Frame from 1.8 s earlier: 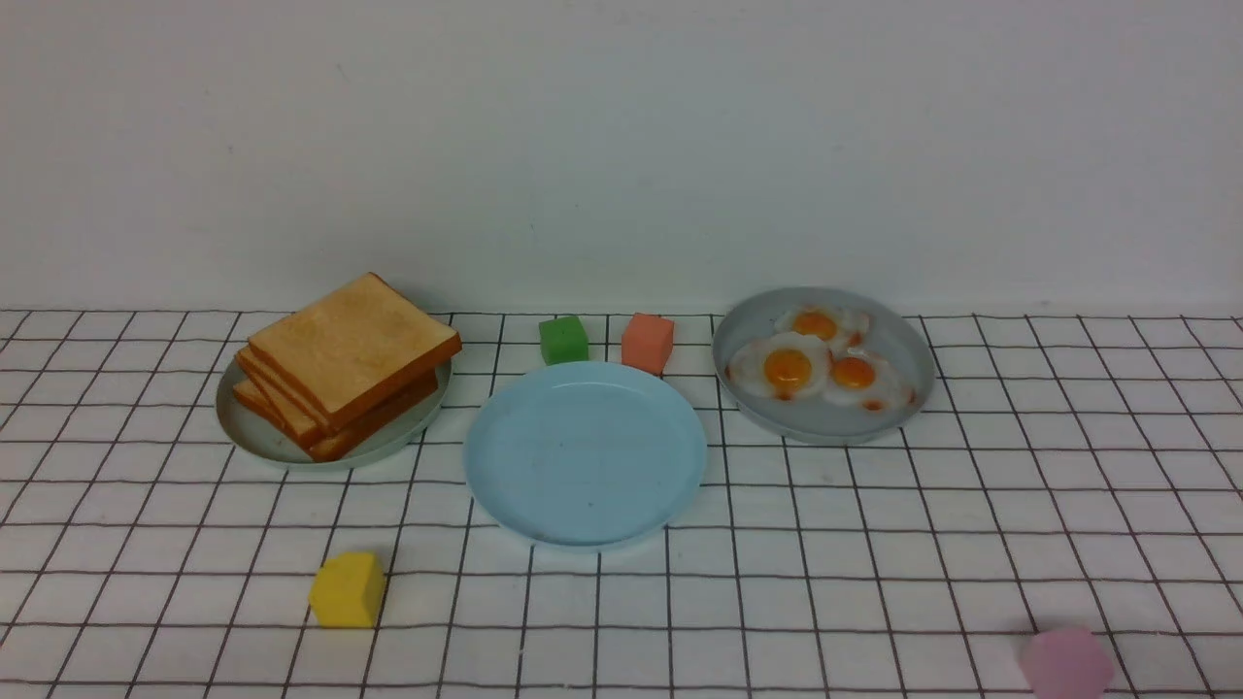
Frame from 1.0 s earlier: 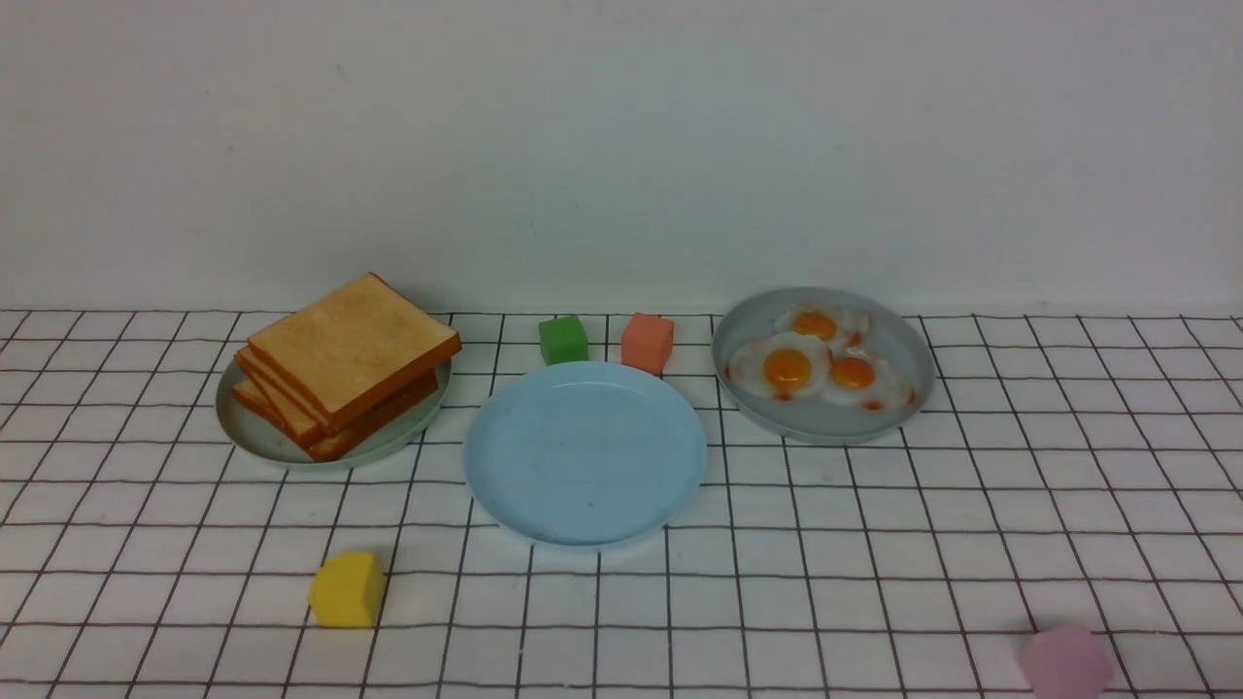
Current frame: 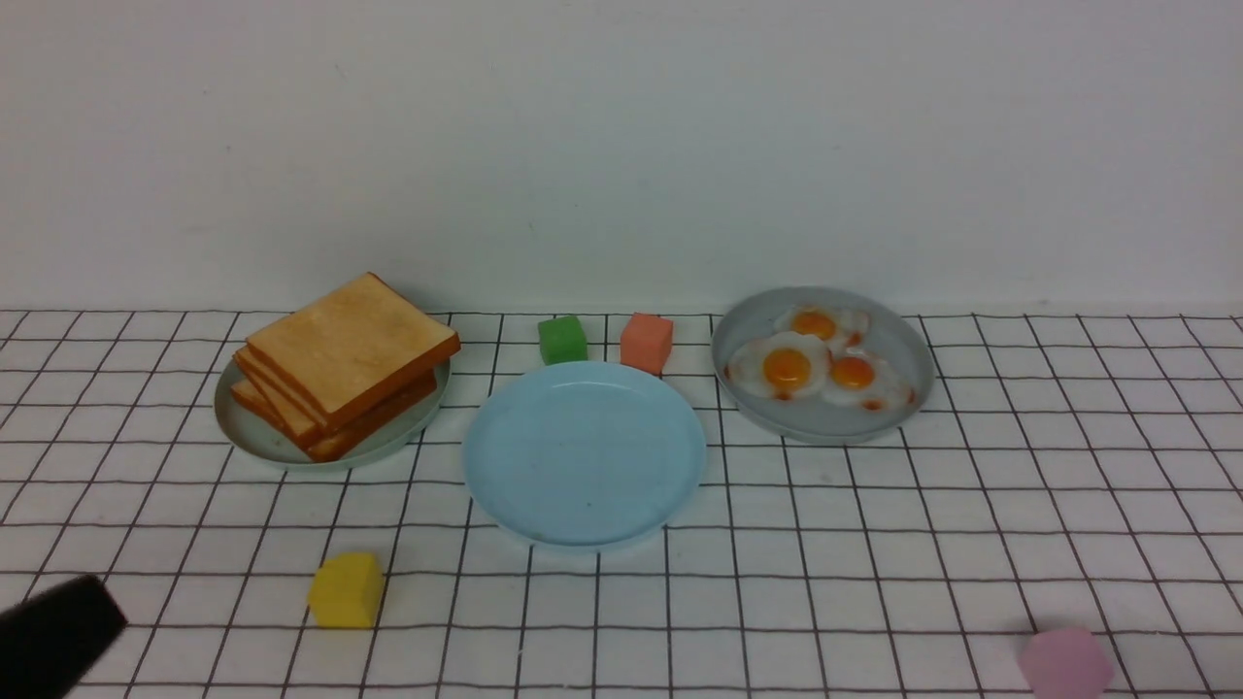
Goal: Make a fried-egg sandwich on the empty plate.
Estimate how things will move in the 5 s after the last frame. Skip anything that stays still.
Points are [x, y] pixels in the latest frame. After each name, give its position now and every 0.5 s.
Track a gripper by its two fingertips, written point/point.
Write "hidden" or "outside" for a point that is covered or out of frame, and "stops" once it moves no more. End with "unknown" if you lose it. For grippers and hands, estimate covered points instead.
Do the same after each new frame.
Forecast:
toast slice: [354, 348] [354, 348] [354, 348] [354, 348] [354, 348] [354, 348] [352, 349] [350, 351] [398, 326] [513, 344] [584, 424]
robot's left gripper: [90, 602]/[90, 602] [202, 656]/[202, 656] [274, 588]/[274, 588] [369, 425]/[369, 425] [348, 348]/[380, 361] [357, 341]/[423, 377] [361, 354]/[415, 393] [376, 363]/[401, 379] [382, 313]/[400, 322] [614, 381]/[630, 394] [612, 427]/[625, 442]
robot's right gripper: outside outside outside outside outside [1234, 548]/[1237, 546] [1233, 546]/[1237, 543] [1232, 545]/[1237, 541] [1232, 547]/[1237, 543] outside outside

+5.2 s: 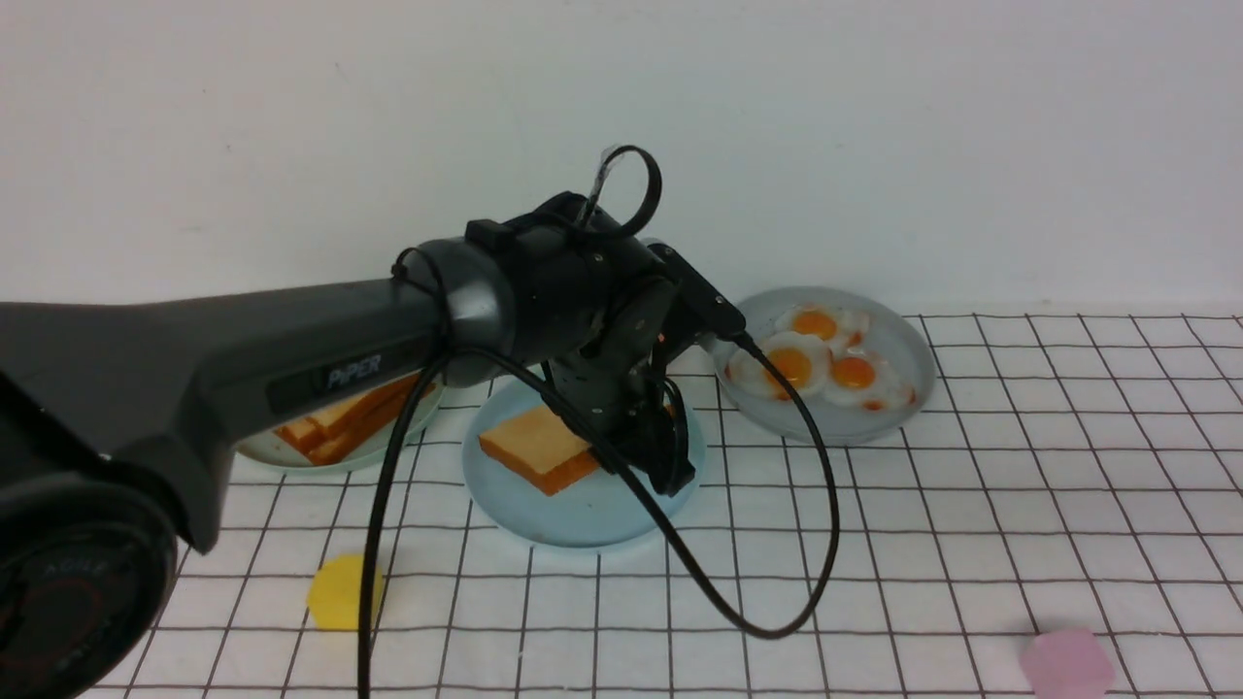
toast slice: [579, 433] [587, 460] stops
fried egg: [781, 367] [781, 367] [781, 367] [781, 367] [781, 367] [781, 367] [774, 368] [767, 369] [749, 336] [721, 285] [644, 362]
robot's left gripper: [600, 426]/[627, 456] [611, 360]/[655, 389] [337, 329]/[337, 329] [155, 508]/[155, 508] [163, 506]/[163, 506] [164, 507]/[164, 507] [166, 509]/[166, 509] [170, 515]/[170, 515] [167, 512]/[167, 512] [156, 559]/[156, 559] [157, 564]/[157, 564]
robot's right gripper: outside [1229, 487]/[1239, 480] [952, 342]/[962, 340] [839, 332]/[878, 329] [802, 348]/[846, 345] [791, 345]/[834, 344] [792, 345]/[831, 344] [797, 348]/[814, 348] [816, 295]/[825, 294] [750, 230]/[760, 230] [601, 370]/[609, 372]

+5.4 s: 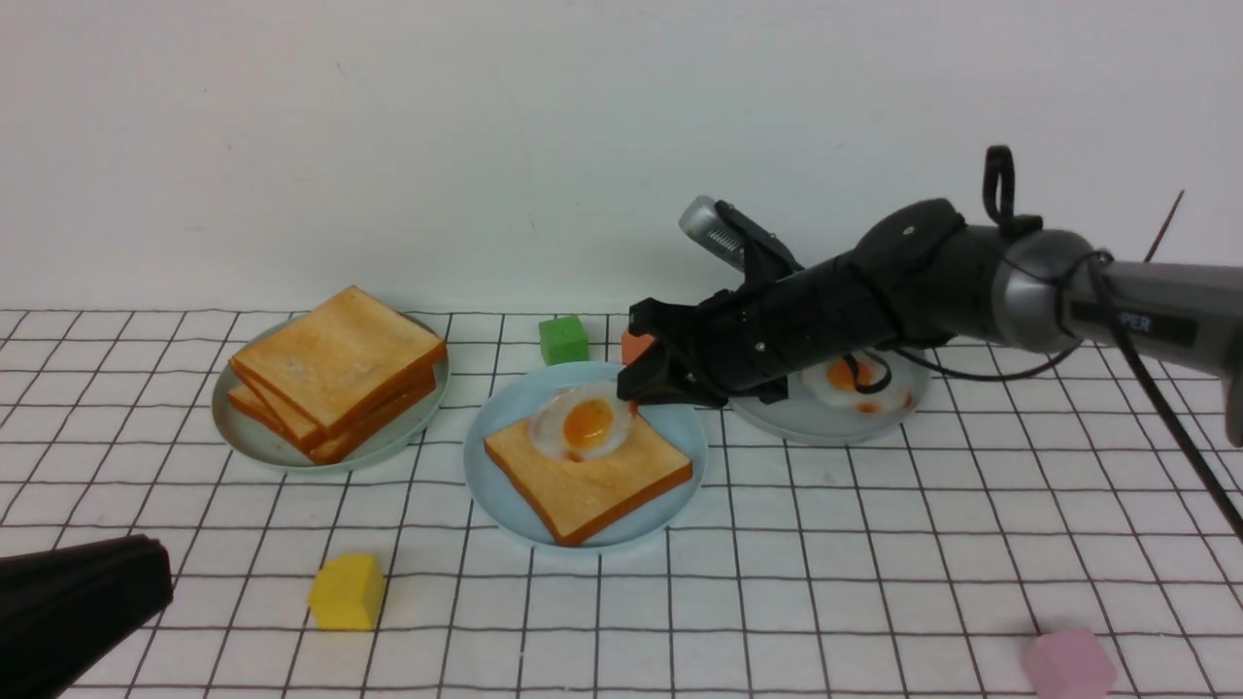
fried egg: [583, 423] [584, 435] [586, 446] [587, 449] [587, 449] [587, 449] [587, 449] [587, 449] [587, 449] [587, 449] hidden
toast slice: [338, 359] [338, 359] [338, 359] [338, 359] [338, 359] [339, 356] [347, 338] [355, 317] [577, 382] [572, 405] [569, 436]
robot's left gripper: [157, 567]/[157, 568] [158, 577]/[159, 578] [324, 541]/[324, 541] [331, 380]/[331, 380] [330, 355]/[389, 385] [337, 378]/[384, 410] [334, 369]/[354, 381] [385, 317]/[395, 323] [579, 401]/[585, 410] [577, 423]/[582, 432] [565, 443]/[588, 474]
robot's right gripper: [621, 386]/[628, 390] [617, 403]/[665, 420] [900, 364]/[902, 363] [1042, 484]/[1045, 483] [1058, 508]/[1062, 506] [1057, 509]/[1062, 505] [1051, 512]/[1058, 508] [1090, 495]/[1099, 488] [1229, 494]/[1239, 486] outside outside

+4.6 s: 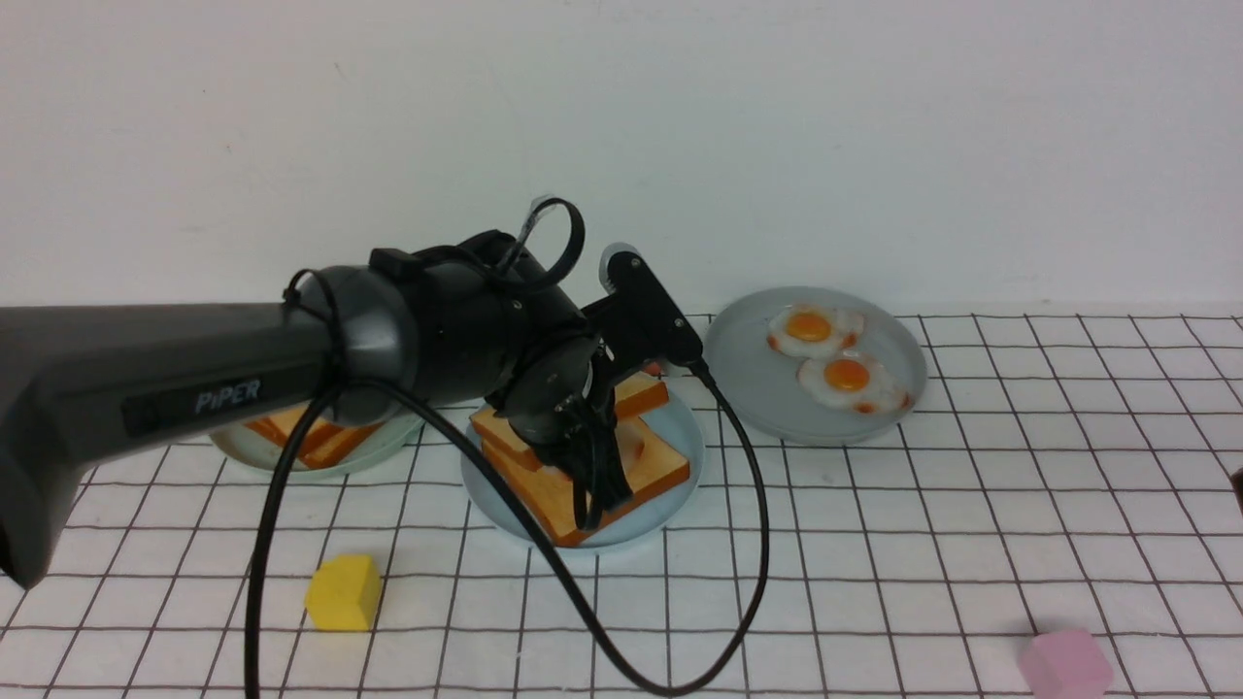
toast slice: [571, 410] [569, 443] stops
robot's left gripper: [573, 428]/[579, 437] [566, 446]/[594, 481] [584, 360]/[617, 385] [341, 329]/[341, 329] [212, 610]/[212, 610] outside outside stops

